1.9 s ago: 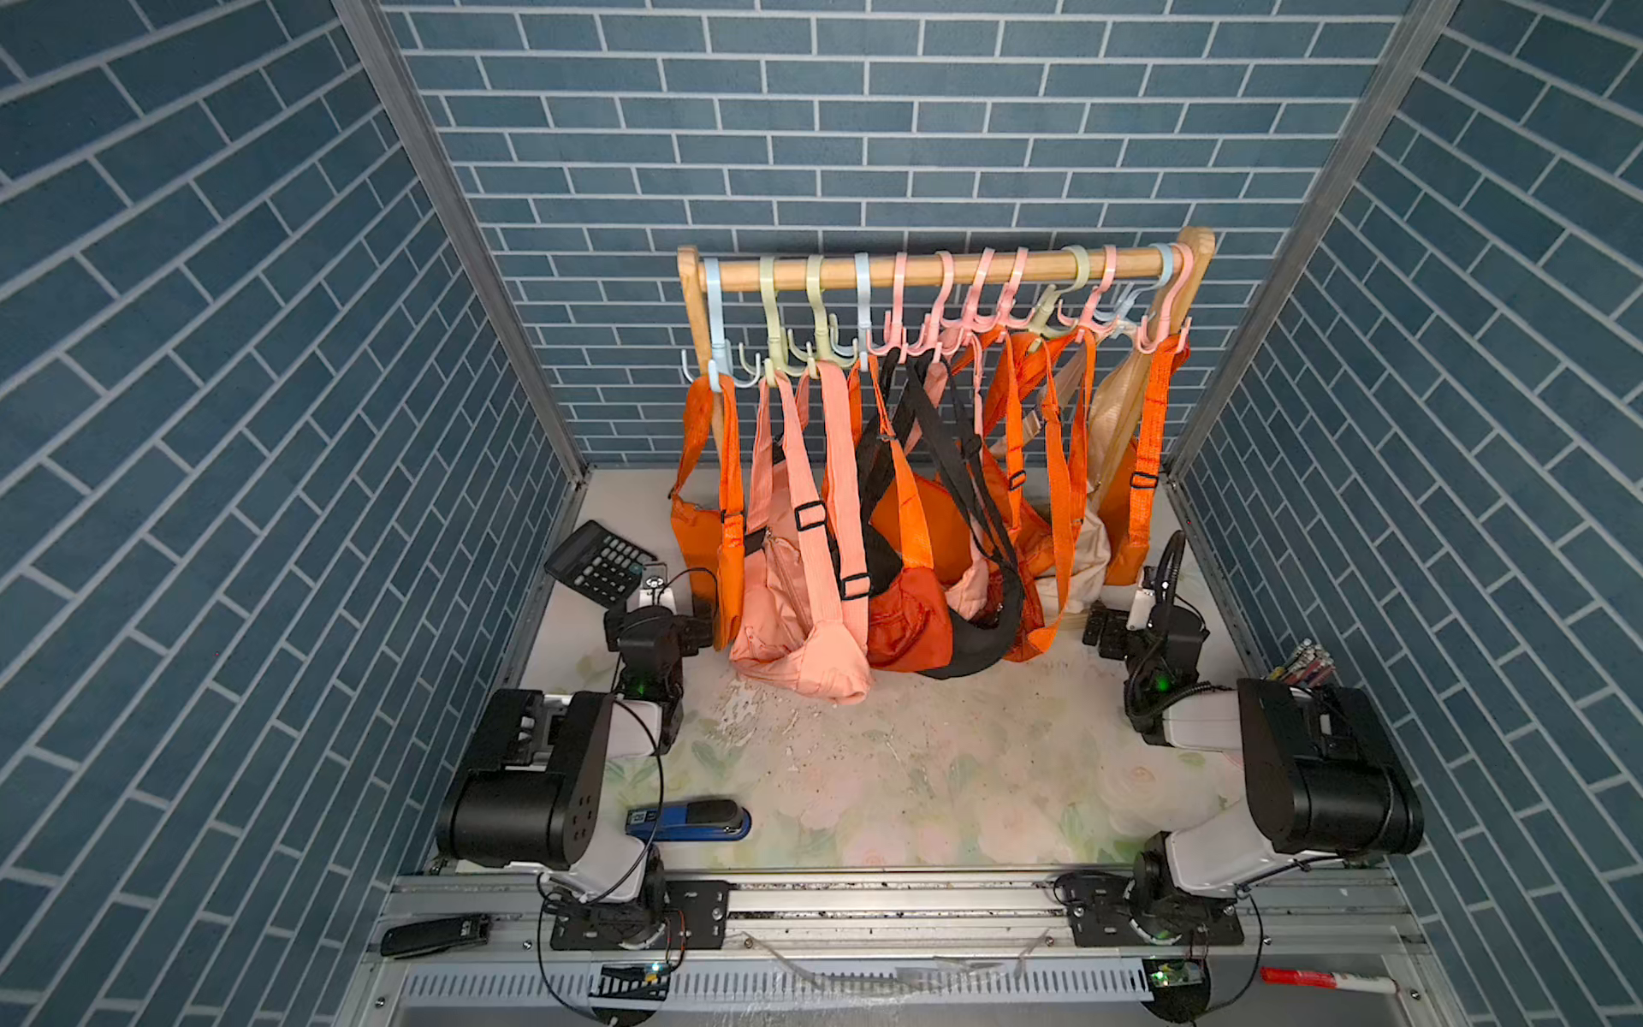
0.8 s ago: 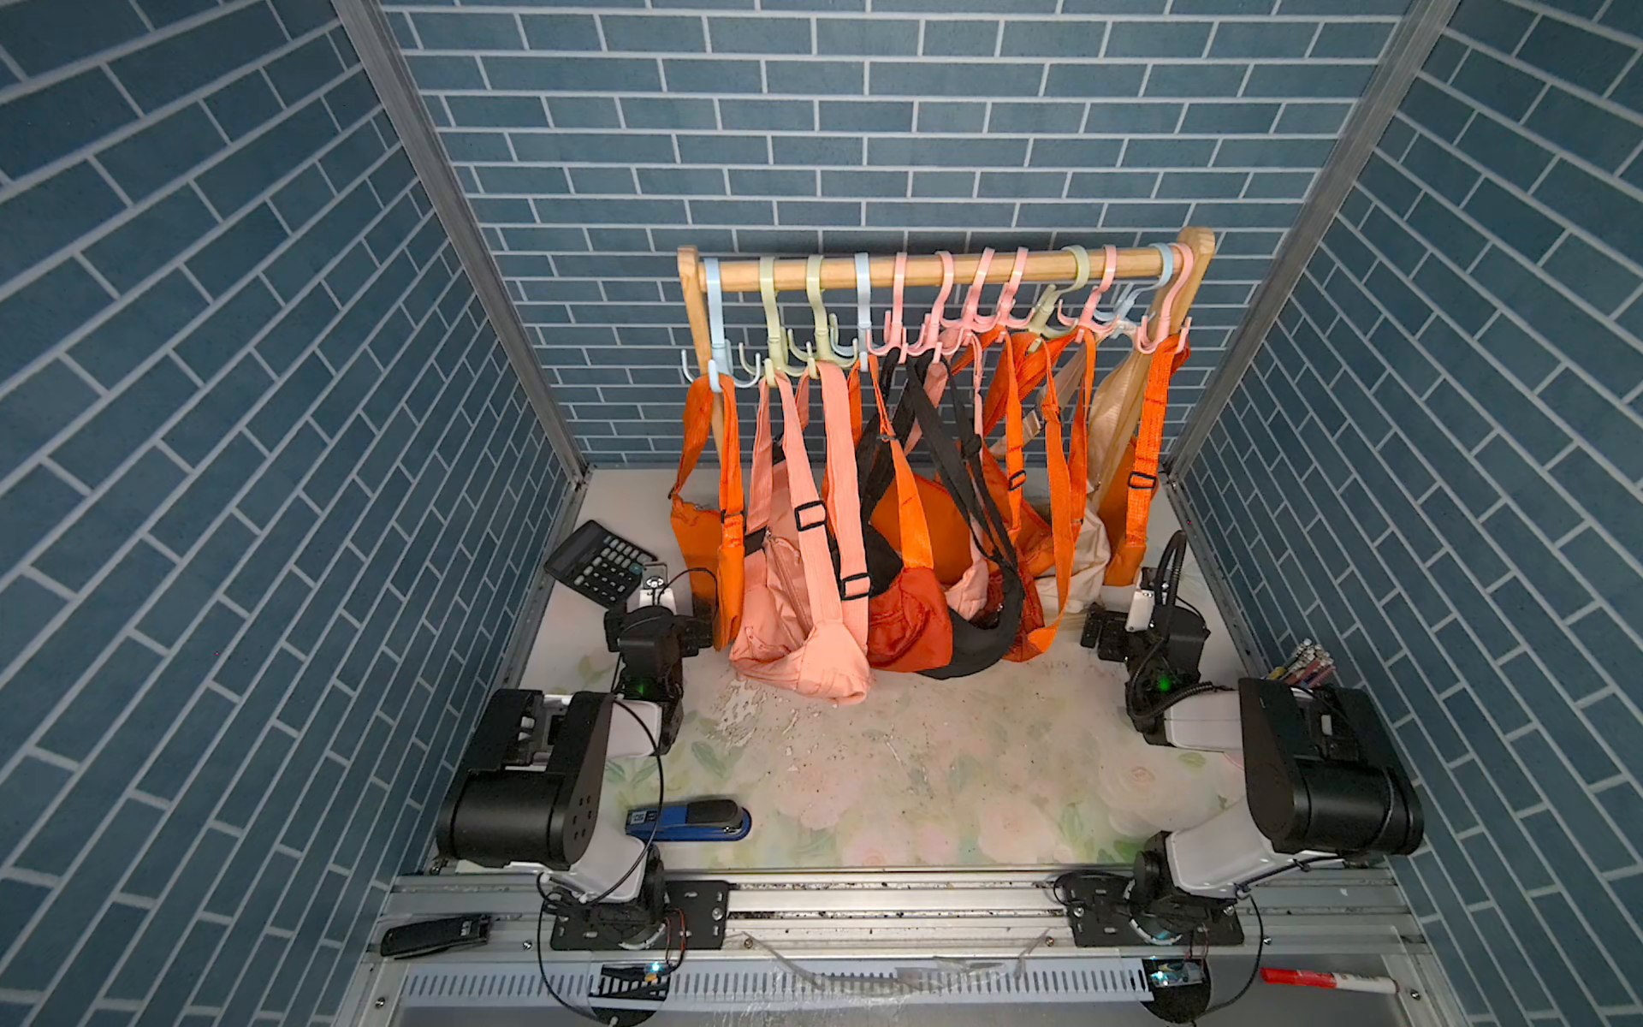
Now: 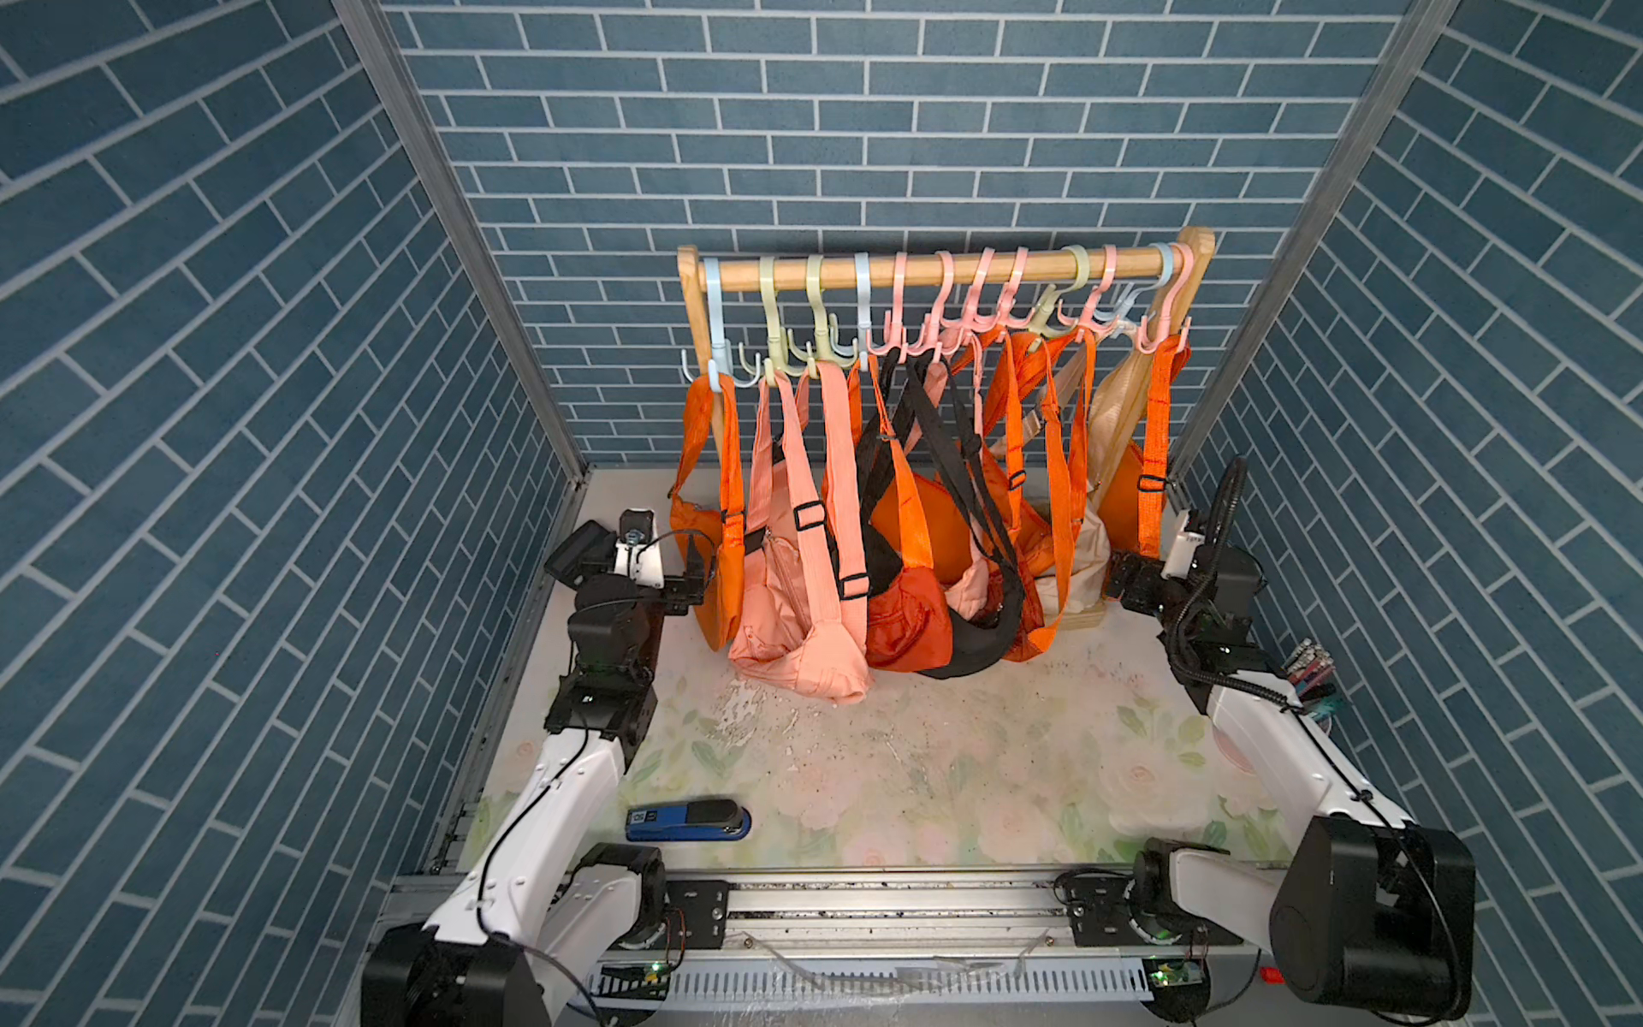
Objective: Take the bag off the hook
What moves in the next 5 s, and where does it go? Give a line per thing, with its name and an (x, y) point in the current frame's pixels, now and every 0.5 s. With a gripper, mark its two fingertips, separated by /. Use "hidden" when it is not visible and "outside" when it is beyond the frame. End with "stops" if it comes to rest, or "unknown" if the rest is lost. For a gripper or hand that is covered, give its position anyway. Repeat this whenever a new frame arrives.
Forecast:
wooden rack with hooks: (929, 416) (929, 416) (929, 416) (929, 416) (934, 406) (934, 400) (934, 395) (932, 393) (921, 381) (916, 376) (911, 370)
orange crescent bag: (711, 534) (714, 534) (716, 534) (716, 531) (714, 503) (712, 483) (711, 467) stops
pink waist bag: (798, 585) (798, 585) (798, 585) (798, 585) (775, 552) (764, 531) (755, 513) stops
left gripper: (693, 549)/(706, 570) (703, 511)/(716, 531) (721, 488)/(734, 511) (724, 478)/(734, 501) (732, 447)/(739, 472) (732, 430)/(739, 454) (731, 415)/(739, 439) (728, 412)/(736, 435) (722, 410)/(730, 433) (713, 421)/(723, 442) (704, 432)/(715, 452)
right gripper: (1122, 557)/(1117, 593) (1099, 531)/(1099, 575) (1088, 531)/(1094, 578) (1076, 534)/(1081, 580) (1065, 526)/(1076, 573) (1104, 489)/(1114, 537) (1128, 460)/(1140, 507) (1100, 459)/(1118, 497) (1095, 443)/(1113, 478) (1090, 434)/(1107, 470) (1084, 426)/(1102, 462)

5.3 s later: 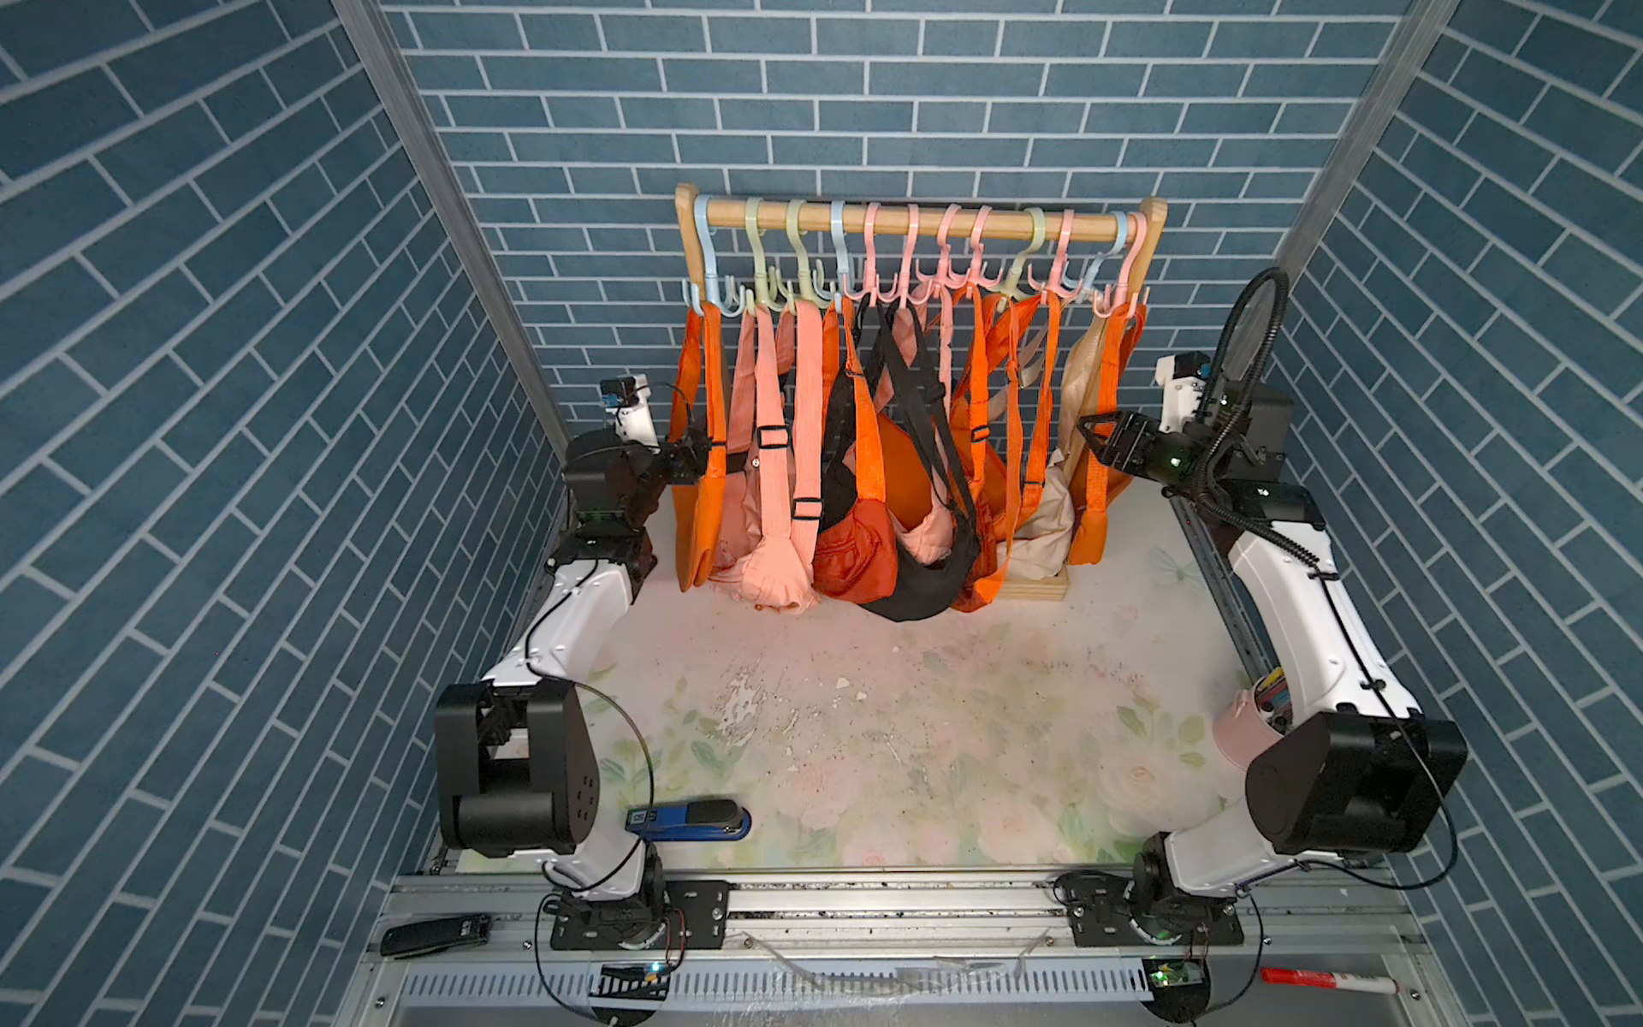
left gripper: (698, 439)/(711, 457) (678, 467)/(696, 493) (673, 457)/(685, 506) (647, 473)/(675, 526) (637, 474)/(670, 529) (641, 472)/(672, 526) (646, 472)/(676, 526) (654, 465)/(681, 521) (662, 439)/(685, 493) (677, 388)/(690, 438) (692, 363)/(698, 407)
right gripper: (1081, 421)/(1099, 457) (1060, 449)/(1083, 493) (988, 483)/(1017, 531) (855, 467)/(887, 514) (758, 441)/(786, 483) (715, 440)/(743, 477) (696, 451)/(726, 487) (698, 436)/(726, 475) (709, 436)/(739, 472) (740, 426)/(759, 449) (758, 422)/(765, 434)

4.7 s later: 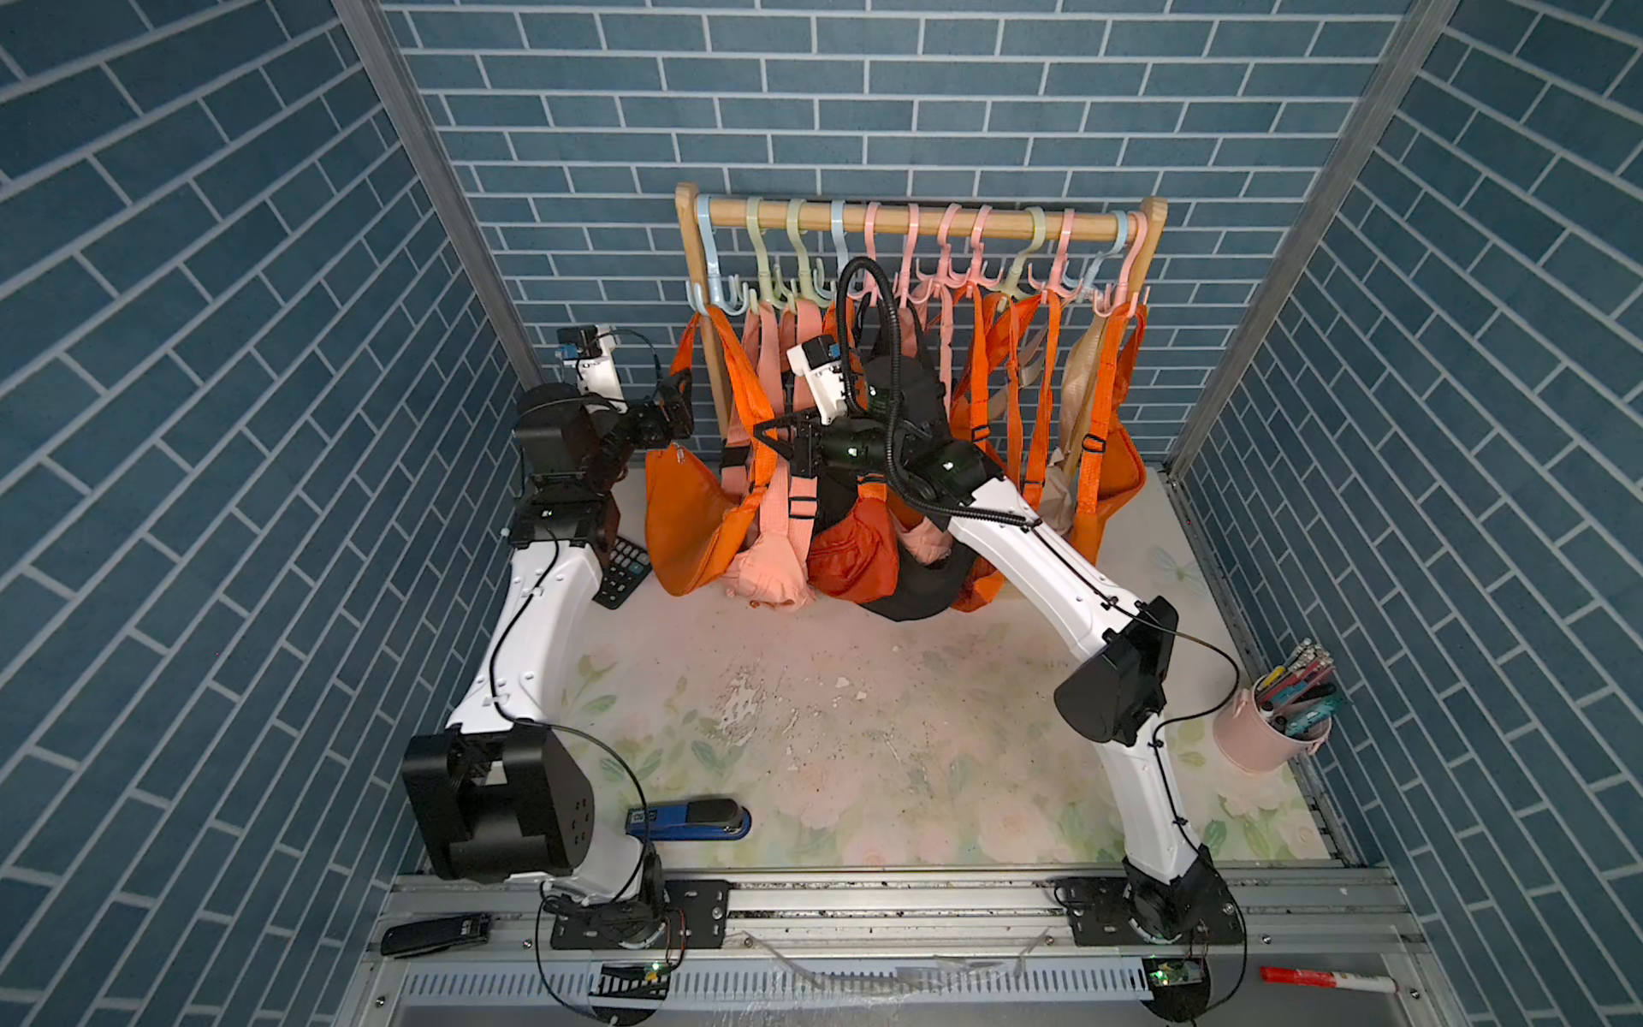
orange crescent bag: (701, 488) (706, 485) (708, 481) (702, 455) (691, 433) (695, 465) (721, 530) (768, 619) (808, 677) (828, 697) (839, 706)
left gripper: (685, 375)/(693, 424) (696, 354)/(701, 395) (674, 350)/(682, 376) (650, 308)/(657, 325) (620, 279)/(627, 293) (600, 312)/(608, 325) (616, 393)/(624, 406) (659, 499)/(667, 510) (702, 577)/(709, 587) (726, 603)/(731, 613) (742, 603)/(747, 614)
right gripper: (755, 426)/(765, 442) (760, 419)/(765, 429) (766, 406)/(771, 416) (768, 374)/(773, 385) (772, 367)/(777, 377) (768, 393)/(773, 403) (788, 470)/(793, 481) (836, 569)/(841, 579) (887, 627)/(892, 638) (910, 644)/(915, 654) (911, 647)/(916, 657)

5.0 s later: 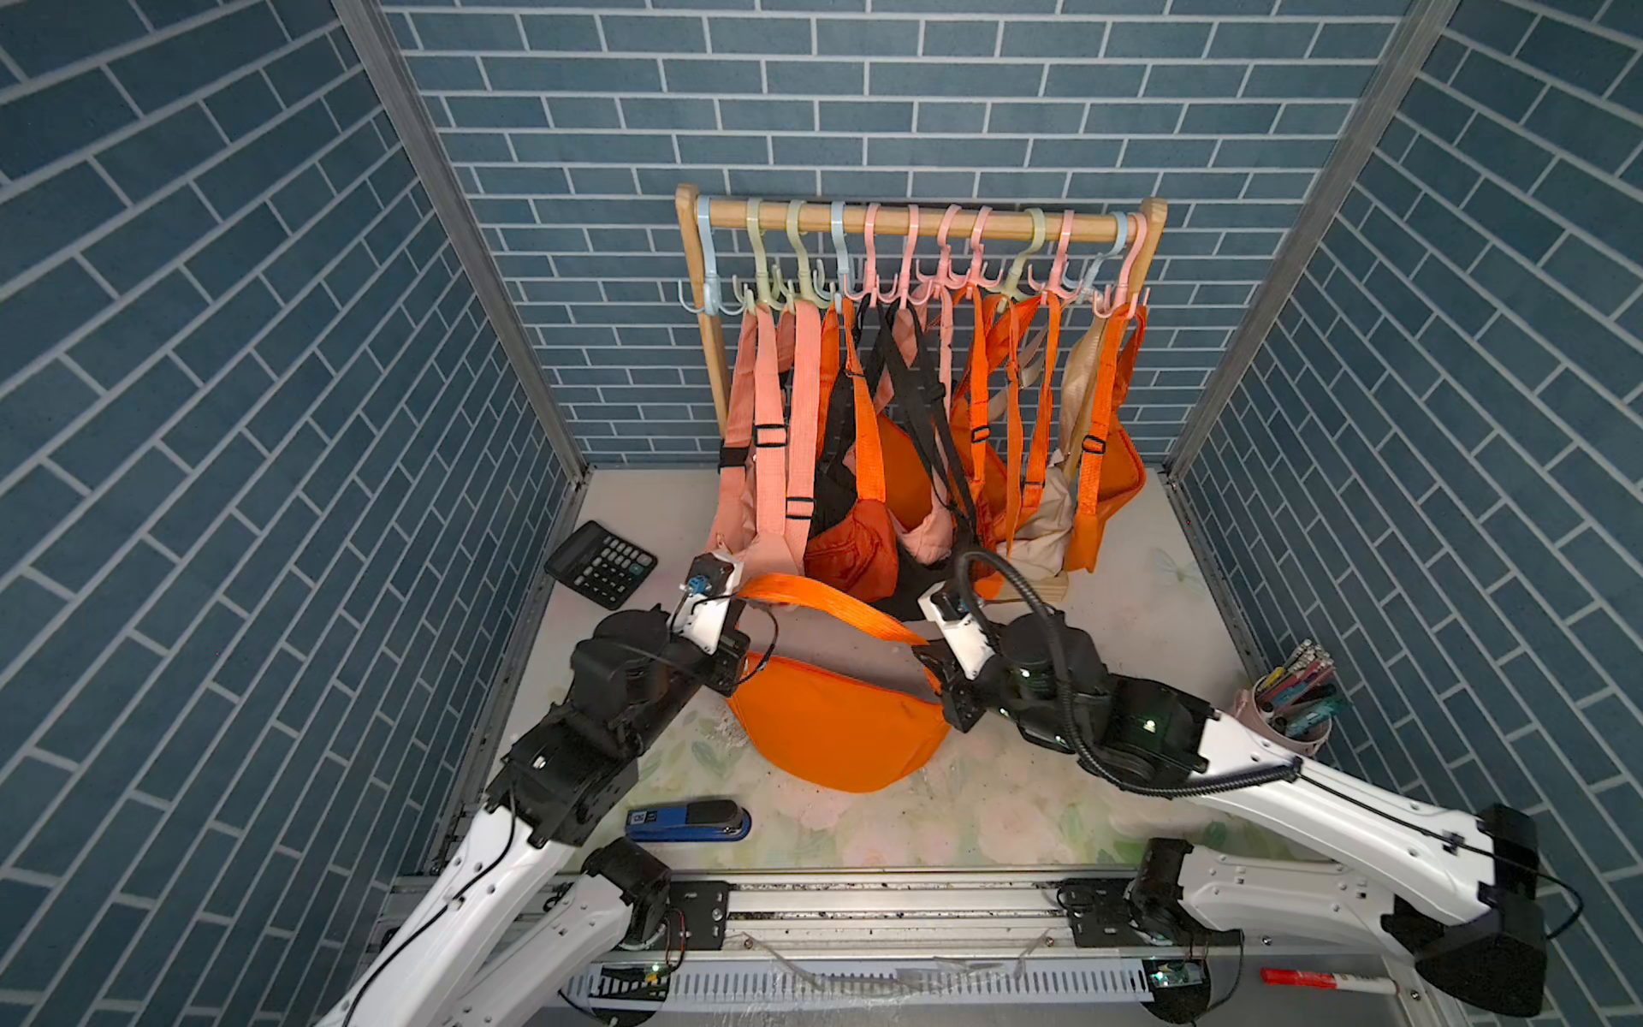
orange crescent bag: (839, 706) (860, 703) (849, 760) stops
left gripper: (742, 603)/(747, 614) (765, 611)/(770, 621) (763, 647)/(770, 655) (802, 637)/(812, 644) (829, 619)/(841, 626) (801, 624)/(829, 644) (780, 619)/(811, 637) (764, 615)/(771, 662) (760, 626)/(755, 685) (759, 639)/(752, 698) (755, 643)/(747, 703)
right gripper: (911, 647)/(916, 657) (916, 637)/(922, 647) (910, 682)/(917, 692) (927, 668)/(932, 681) (929, 669)/(934, 682) (914, 668)/(924, 706) (919, 655)/(929, 693) (923, 620)/(944, 662) (887, 569)/(916, 616) (816, 512)/(844, 556) (766, 483)/(793, 520)

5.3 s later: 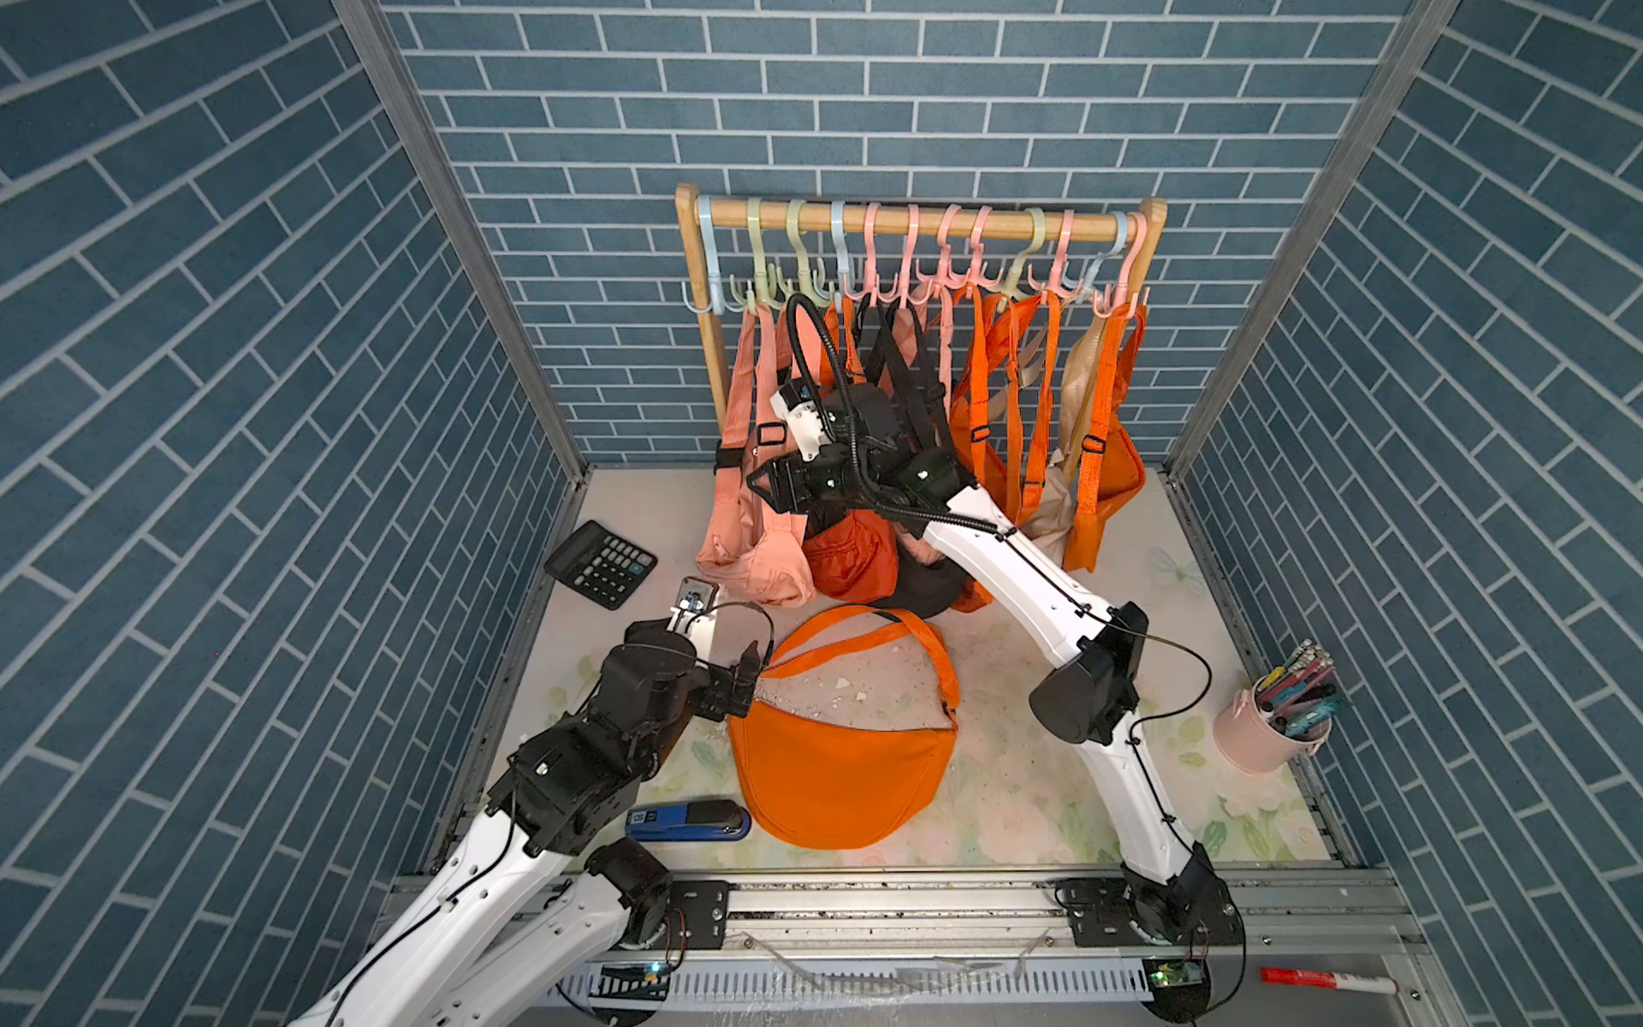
pink waist bag: (755, 503) (758, 503) (765, 504) (779, 507) (793, 510) (799, 512) (804, 513) (804, 508) (798, 485) (792, 462) (810, 487)
left gripper: (752, 644)/(744, 706) (752, 643)/(743, 706) (753, 626)/(742, 693) (770, 555)/(760, 619) (775, 473)/(772, 535) (778, 427)/(773, 486) (780, 390)/(773, 444) (770, 375)/(770, 390) (750, 334)/(751, 349) (731, 293)/(733, 309) (708, 308)/(712, 324)
right gripper: (747, 475)/(775, 508) (768, 473)/(790, 503) (781, 476)/(798, 503) (797, 478)/(811, 498) (813, 473)/(822, 487) (821, 472)/(829, 484) (827, 472)/(834, 483) (829, 472)/(837, 483) (839, 444)/(845, 456) (848, 416)/(853, 429) (886, 440)/(891, 452)

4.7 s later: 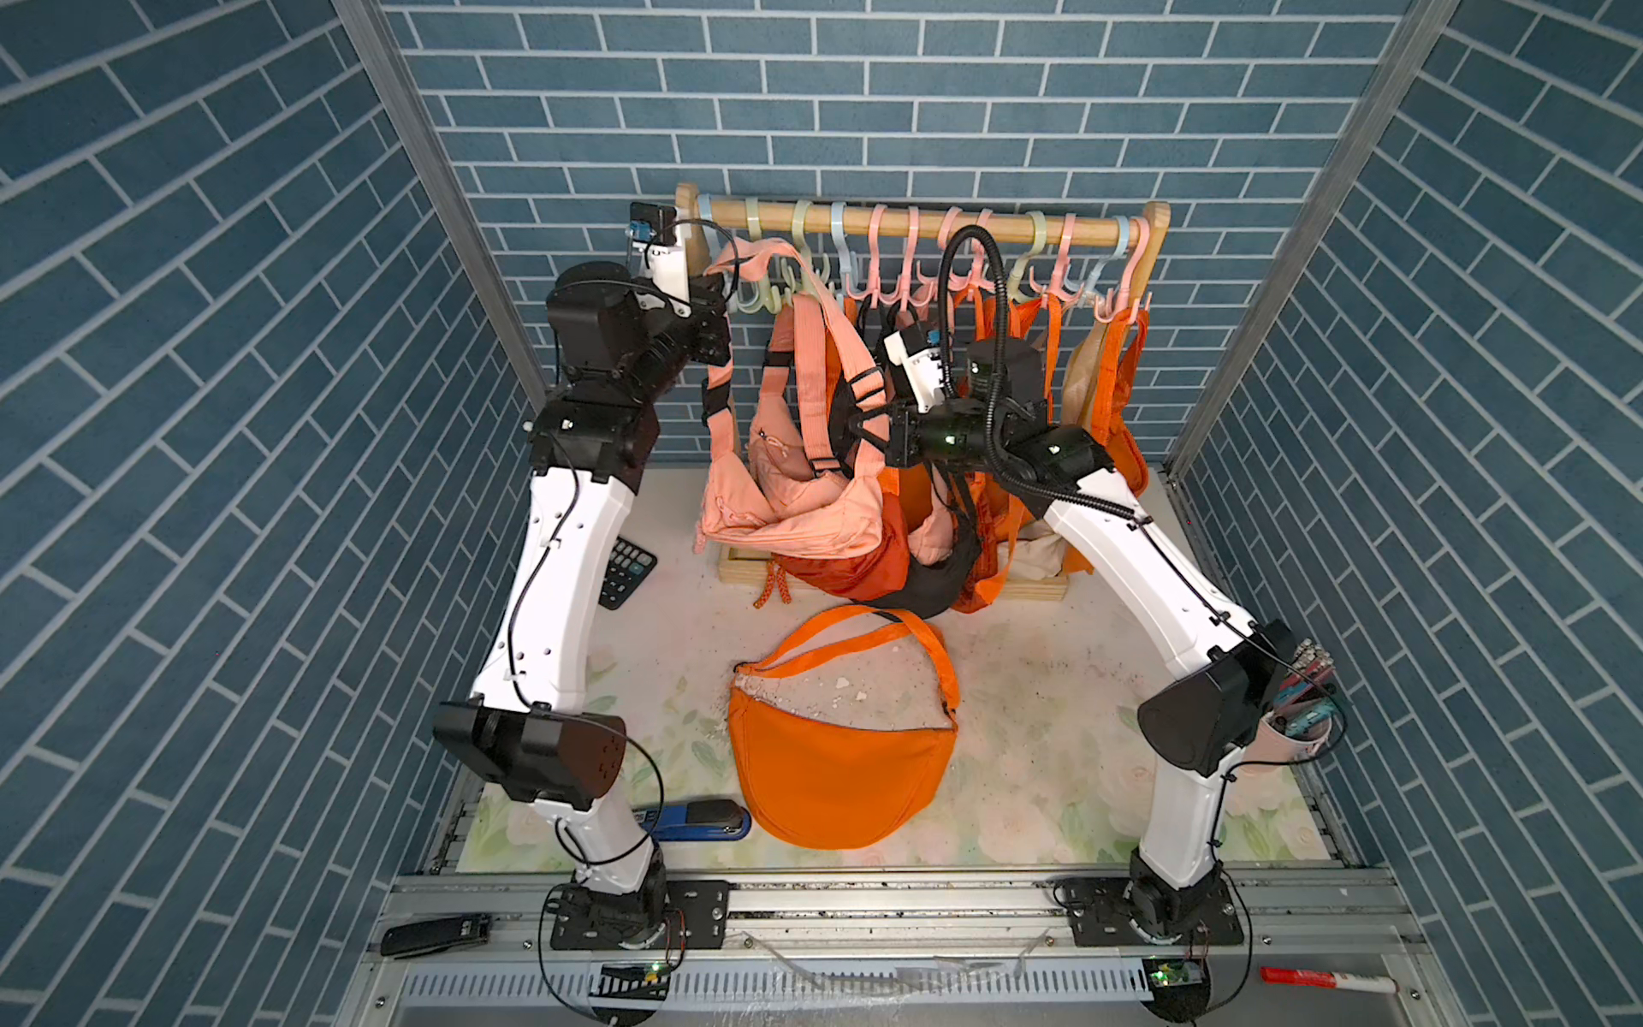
pink waist bag: (793, 460) (821, 506) (834, 591) (827, 724) (816, 778) (829, 739) (839, 742) (845, 729) stops
left gripper: (719, 285)/(721, 300) (701, 324)/(706, 339) (701, 452)/(706, 467) (665, 603)/(670, 616) (678, 670)/(683, 683) (755, 585)/(757, 601) (791, 593)/(796, 606) (798, 608)/(804, 621) (804, 597)/(807, 638) (778, 565)/(783, 619) (744, 596)/(742, 657)
right gripper: (855, 413)/(860, 426) (906, 457)/(911, 470) (922, 575)/(927, 588) (937, 668)/(942, 680) (914, 729)/(919, 742) (922, 665)/(927, 678) (942, 678)/(950, 691) (950, 686)/(955, 698) (934, 667)/(950, 704) (932, 588)/(952, 632) (847, 490)/(870, 531)

